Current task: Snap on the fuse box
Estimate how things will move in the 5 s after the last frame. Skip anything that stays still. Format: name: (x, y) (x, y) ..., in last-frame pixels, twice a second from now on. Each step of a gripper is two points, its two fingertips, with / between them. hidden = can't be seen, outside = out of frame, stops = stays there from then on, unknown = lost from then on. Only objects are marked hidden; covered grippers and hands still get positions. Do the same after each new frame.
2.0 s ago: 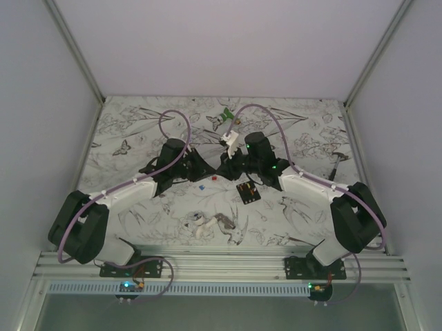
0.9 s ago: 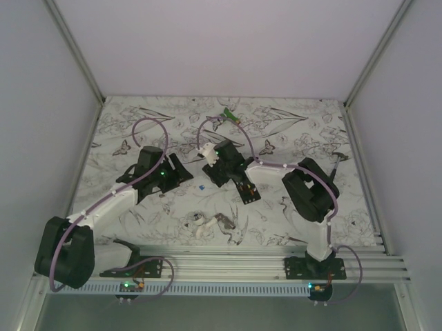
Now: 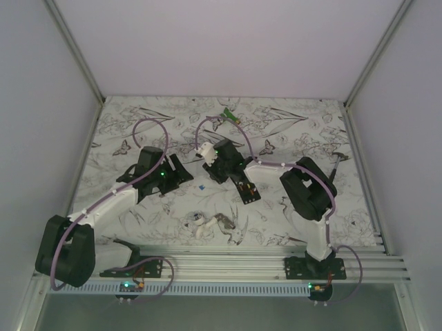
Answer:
red blade fuse: hidden hidden (184, 179) (184, 179) (184, 179) (181, 181) (176, 184) (174, 184) (175, 183) (176, 184) (180, 185)
left gripper: (193, 178)/(179, 187) (196, 178)/(181, 187) (198, 176)/(184, 185) (192, 174)/(177, 178) (190, 174)/(174, 176) (190, 178)/(172, 180) (187, 182)/(167, 186) (184, 182)/(166, 185) (181, 182)/(169, 185) (180, 184)/(173, 186) (182, 185)/(177, 187)
right gripper: (204, 168)/(220, 183) (209, 170)/(222, 187) (210, 170)/(223, 188) (219, 171)/(232, 191) (228, 175)/(239, 195) stops

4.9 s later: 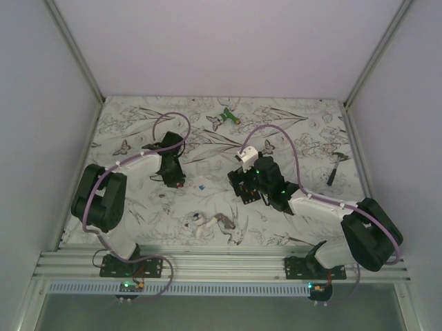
red blade fuse: (179, 185) (184, 190) (184, 189) (185, 189) (191, 186) (203, 175) hidden hidden hidden hidden hidden
left gripper: (182, 184)/(176, 186) (188, 189)/(181, 190) (188, 189)/(181, 190) (188, 189)/(181, 190) (194, 186)/(188, 188) (205, 173)/(201, 176) (213, 166)/(211, 169) (220, 163)/(217, 167) (221, 164)/(219, 168) (216, 166)/(211, 173) (198, 170)/(192, 178)
right gripper: (229, 174)/(238, 195) (229, 174)/(238, 196) (229, 174)/(238, 196) (229, 174)/(238, 196) (226, 180)/(234, 197) (218, 180)/(229, 196) (216, 173)/(226, 191) (218, 166)/(225, 185) (218, 166)/(223, 177) (220, 168)/(222, 172) (232, 175)/(235, 178)

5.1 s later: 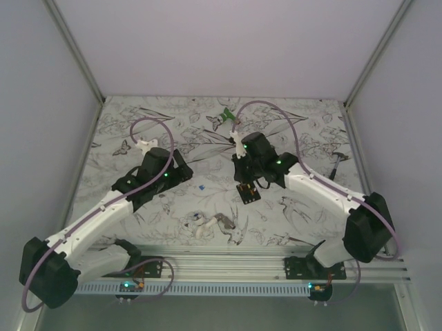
left gripper: (193, 171)/(188, 179) (183, 174)/(184, 181) stops
right gripper: (235, 178)/(240, 181) (245, 188)/(249, 188) (247, 188)/(251, 188) (248, 189)/(252, 188) stops

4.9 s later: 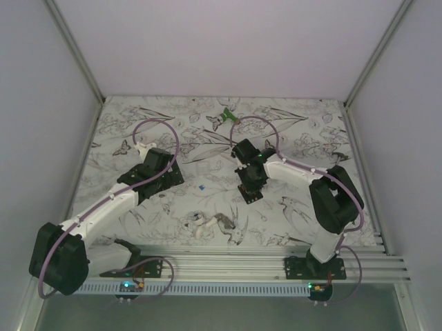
left gripper: (181, 174)/(183, 183) (182, 175)/(184, 183) (192, 180)/(186, 186) (203, 184)/(190, 185) (207, 189)/(193, 184) (207, 190)/(195, 185) (209, 191)/(196, 185) (209, 191)/(196, 186) (210, 189)/(197, 187) (209, 188)/(198, 187) (207, 188)/(200, 188)
right gripper: (249, 192)/(253, 190) (246, 190)/(256, 189) (245, 187)/(255, 189) (249, 180)/(255, 190) (253, 175)/(257, 191) (252, 174)/(256, 190) stops

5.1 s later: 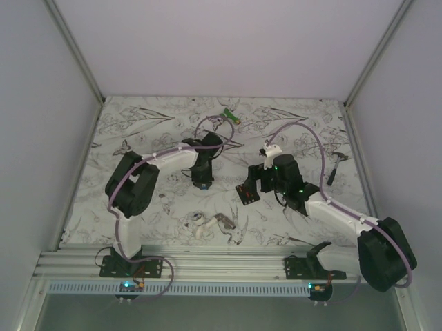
blue blade fuse: (204, 187) (215, 179) (223, 175) hidden hidden hidden hidden hidden hidden hidden hidden
left gripper: (207, 188)/(200, 188) (218, 178)/(213, 181) (226, 173)/(223, 177) (229, 172)/(227, 176) (229, 170)/(227, 175) (233, 169)/(225, 182) (220, 168)/(206, 186) (201, 175)/(185, 186) (192, 178)/(180, 183) (189, 180)/(177, 185) (189, 181)/(177, 185)
right gripper: (249, 174)/(247, 191) (230, 185)/(240, 199) (222, 180)/(231, 198) (225, 176)/(231, 192) (226, 172)/(228, 177) (224, 173)/(226, 177) (241, 174)/(244, 178) (246, 184)/(250, 185) (244, 188)/(249, 188) stops

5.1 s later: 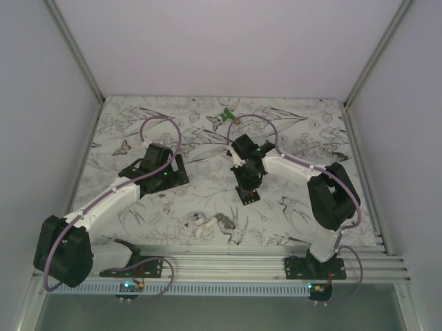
red blade fuse: (247, 193) (247, 193) (247, 193) (247, 193) (247, 193) hidden hidden hidden (235, 187) stops
black fuse box: (247, 193) (247, 193) (247, 193) (247, 193) (247, 193) (247, 193) (246, 192) (239, 189) (235, 186) stops
left gripper: (189, 181)/(177, 185) (189, 181)/(177, 185) (189, 181)/(177, 185) (189, 181)/(177, 185) (189, 181)/(177, 185) (189, 181)/(177, 185) (189, 181)/(177, 185) (190, 180)/(176, 184) (195, 175)/(174, 180) (212, 166)/(180, 168) (213, 166)/(186, 167)
right gripper: (244, 191)/(249, 190) (244, 191)/(249, 190) (244, 191)/(249, 190) (244, 191)/(249, 190) (244, 192)/(249, 191) (244, 193)/(248, 192) (241, 193)/(245, 192) (232, 187)/(240, 185) (227, 180)/(243, 178) (254, 187)/(267, 186) (251, 188)/(264, 187)

